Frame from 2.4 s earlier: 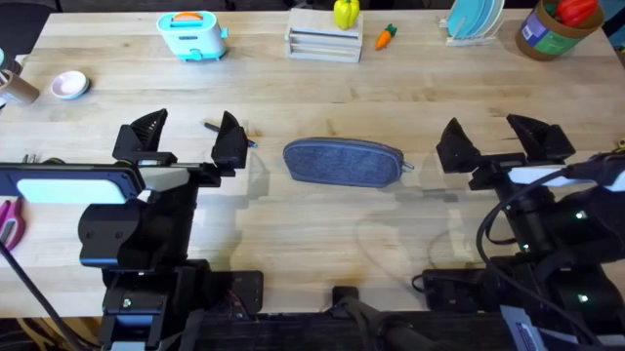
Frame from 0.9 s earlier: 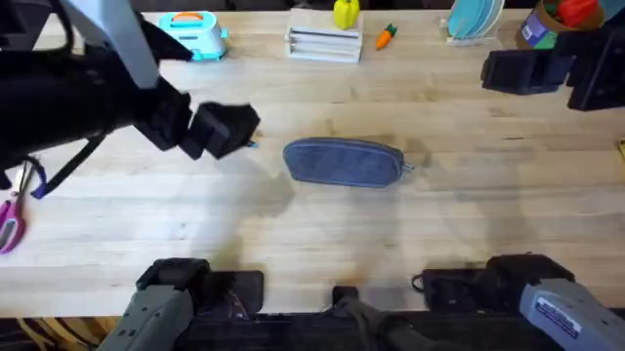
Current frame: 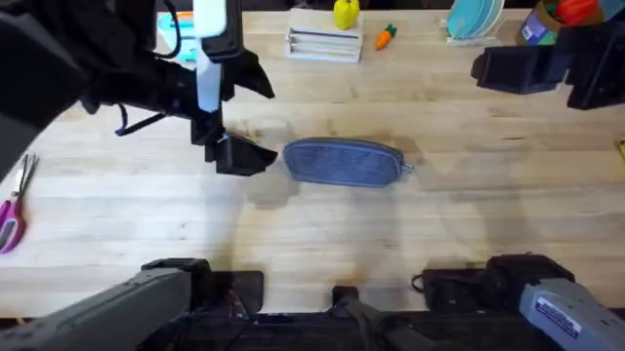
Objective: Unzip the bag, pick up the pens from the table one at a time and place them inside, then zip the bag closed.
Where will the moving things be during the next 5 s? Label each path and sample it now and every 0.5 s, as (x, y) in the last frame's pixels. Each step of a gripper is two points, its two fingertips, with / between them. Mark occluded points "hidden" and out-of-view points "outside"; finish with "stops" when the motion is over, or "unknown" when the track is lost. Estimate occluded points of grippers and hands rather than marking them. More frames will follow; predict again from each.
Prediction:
robot's left gripper: (277, 98)/(281, 151) (294, 117)/(291, 163) (295, 114)/(291, 159) (303, 125)/(299, 166) (309, 128)/(303, 166) (306, 146)/(306, 146) stops
robot's right gripper: (479, 63)/(538, 58) (475, 68)/(533, 64) (475, 68)/(533, 64) (475, 68)/(533, 64) (475, 68)/(533, 64) (470, 89)/(526, 85) (421, 143)/(460, 142) (416, 126)/(446, 143) (422, 147)/(437, 172) (422, 148)/(438, 177) (398, 146)/(408, 169)

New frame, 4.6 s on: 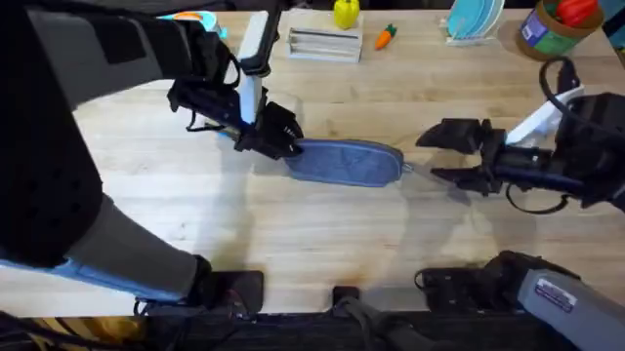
robot's right gripper: (420, 142)/(434, 168) (394, 145)/(404, 168) (392, 137)/(399, 157) (394, 132)/(393, 152) (398, 127)/(395, 148) (402, 119)/(401, 141) (408, 103)/(405, 127) (412, 89)/(408, 113) (404, 126)/(414, 150) (416, 142)/(432, 163) (408, 147)/(415, 168)

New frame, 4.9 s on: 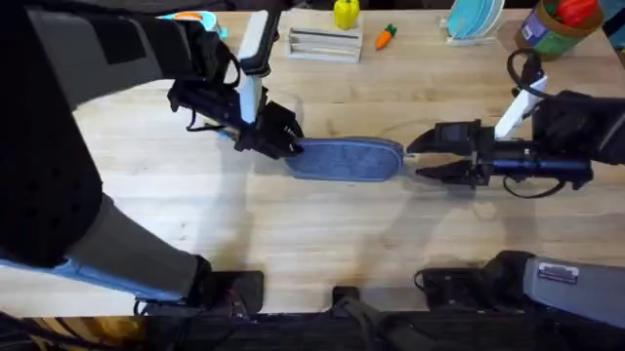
robot's right gripper: (409, 148)/(418, 169) (403, 141)/(406, 161) (391, 139)/(395, 159) (402, 130)/(398, 155) (407, 123)/(403, 146) (406, 114)/(404, 136) (418, 90)/(424, 119) (441, 105)/(459, 130) (452, 116)/(470, 144) (438, 120)/(466, 153) (412, 113)/(445, 148)

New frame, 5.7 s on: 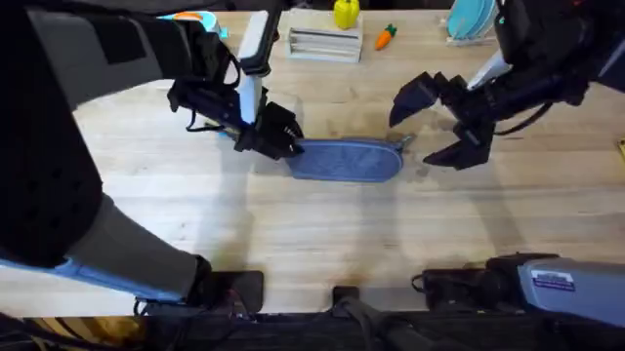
robot's left gripper: (306, 147)/(306, 147) (306, 147)/(306, 147) (306, 147)/(306, 147) (306, 147)/(306, 147) (306, 147)/(306, 147) (306, 147)/(306, 147) (306, 147)/(306, 147) (304, 147)/(304, 147) (304, 147)/(304, 147) (304, 147)/(304, 147) (308, 127)/(303, 167)
robot's right gripper: (395, 125)/(427, 157) (387, 124)/(415, 153) (394, 137)/(404, 147) (400, 143)/(400, 143) (407, 130)/(407, 130) (387, 124)/(387, 124) (334, 122)/(334, 122) (293, 126)/(293, 126) (298, 115)/(315, 118) (345, 75)/(387, 78) (346, 77)/(388, 76)

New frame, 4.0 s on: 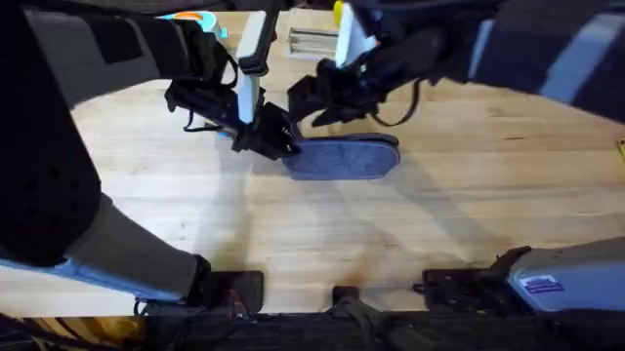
robot's left gripper: (304, 147)/(304, 147) (304, 147)/(304, 147) (308, 127)/(303, 167) (285, 108)/(284, 147) (260, 84)/(263, 130) (255, 76)/(258, 132) stops
robot's right gripper: (298, 115)/(315, 118) (345, 75)/(387, 78) (346, 77)/(388, 76) (346, 92)/(384, 68) (354, 116)/(367, 60) (358, 97)/(362, 76) (355, 115)/(356, 114) (352, 139)/(352, 139) (346, 139)/(346, 139) (337, 160)/(339, 140) (331, 162)/(335, 129)

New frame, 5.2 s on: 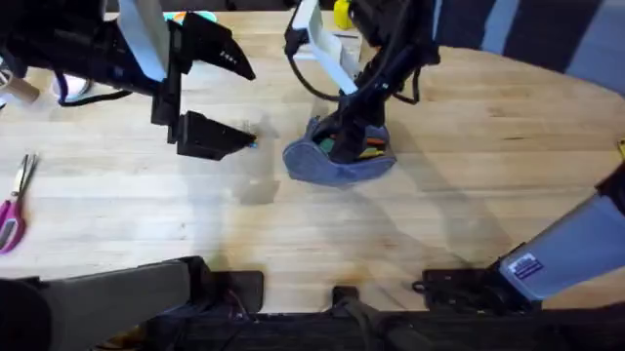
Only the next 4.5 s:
robot's left gripper: (255, 76)/(257, 131) (229, 66)/(237, 120) (217, 64)/(223, 118) (237, 94)/(234, 135) (241, 109)/(236, 145) (245, 121)/(237, 154) (245, 121)/(237, 154) (245, 121)/(238, 154) (246, 122)/(243, 141) (247, 131)/(247, 132)
robot's right gripper: (330, 155)/(336, 120) (358, 75)/(376, 23) (368, 67)/(389, 14) (368, 69)/(389, 16) stops

